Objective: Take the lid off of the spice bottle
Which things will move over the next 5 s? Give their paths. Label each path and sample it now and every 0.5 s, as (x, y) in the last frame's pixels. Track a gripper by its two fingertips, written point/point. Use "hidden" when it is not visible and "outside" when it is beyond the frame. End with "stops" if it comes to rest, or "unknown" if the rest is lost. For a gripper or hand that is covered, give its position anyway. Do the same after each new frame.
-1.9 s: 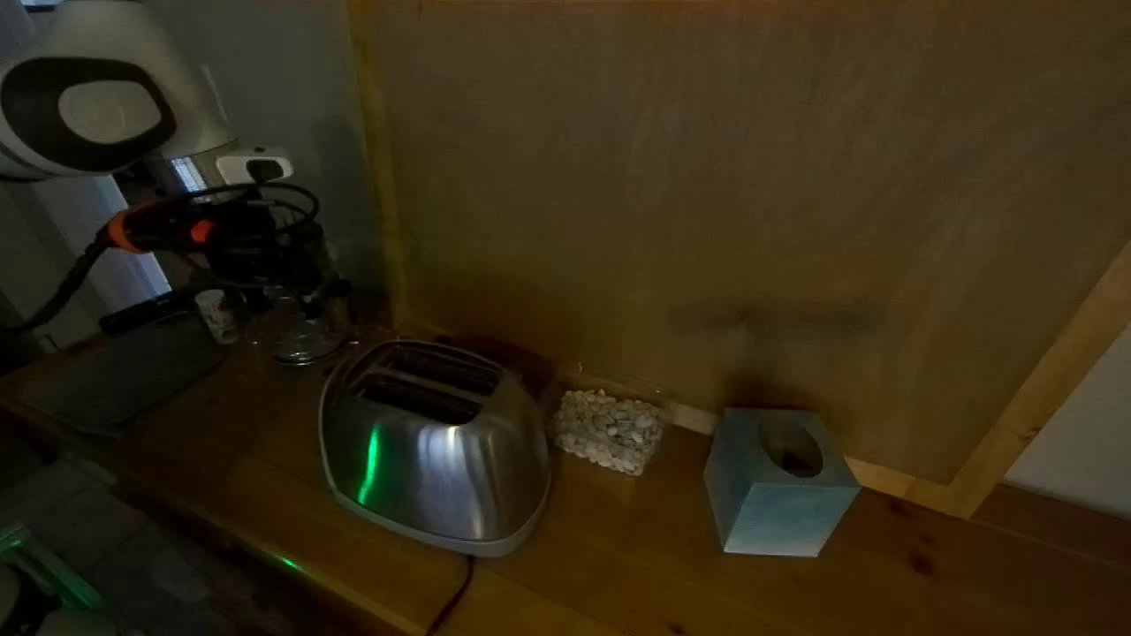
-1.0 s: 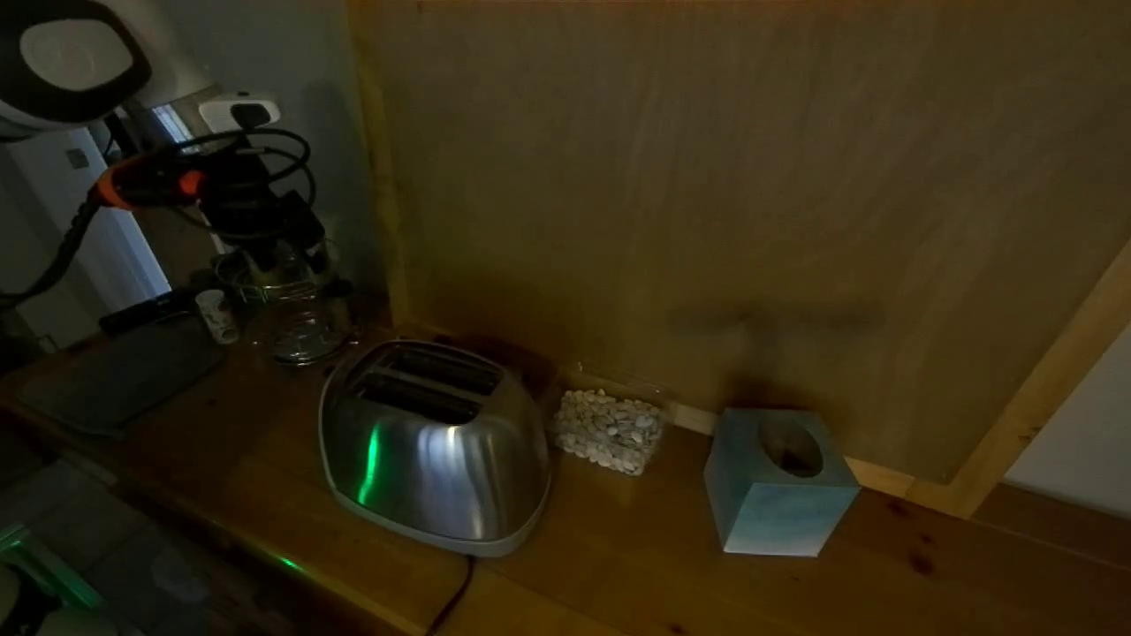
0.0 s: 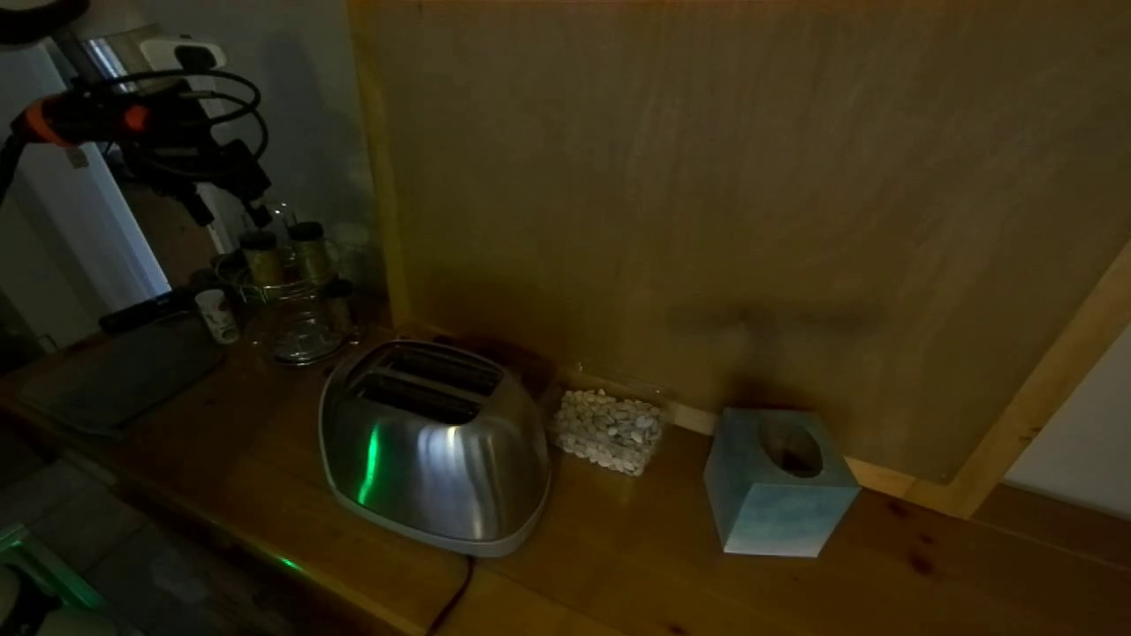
black spice bottle lid: (258, 240) (258, 240) (258, 240) (258, 239) (260, 237) (263, 233) (266, 235) (267, 237) (266, 220) (260, 202) (239, 215)
gripper: (264, 223)/(211, 222) (268, 231)/(216, 230) (276, 240)/(237, 239) (275, 242)/(249, 241) (278, 233)/(252, 232) (279, 230)/(252, 229) (281, 238)/(252, 237) (280, 238)/(253, 238) (281, 225)/(255, 224) (278, 199)/(251, 198) (245, 222)/(215, 222)

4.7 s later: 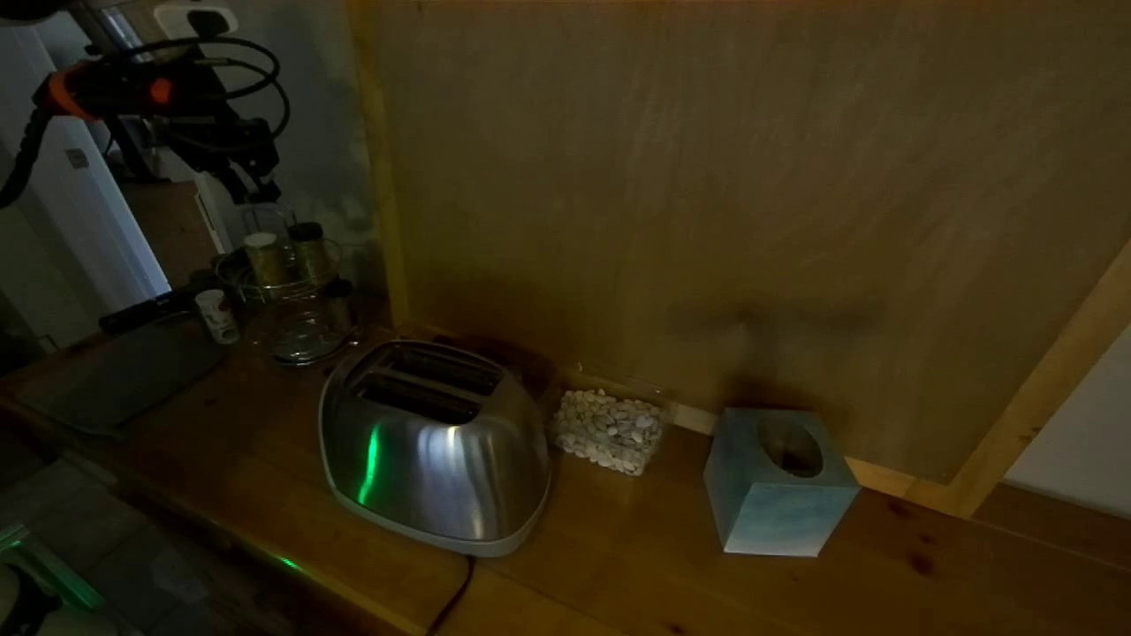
black spice bottle lid: (258, 196) (229, 225) (200, 254) (174, 279) (163, 288) (137, 305) (94, 327) (74, 347) (82, 368) (89, 389) (92, 396)
gripper: (274, 198)/(246, 197) (235, 240)/(203, 240) (224, 278)/(187, 283) (197, 274)/(158, 285) (189, 278)/(152, 292) (168, 298)/(130, 313) (107, 312)/(67, 327) (99, 348)/(60, 362) (112, 363)/(64, 381) (135, 345)/(63, 371) (147, 294)/(62, 310)

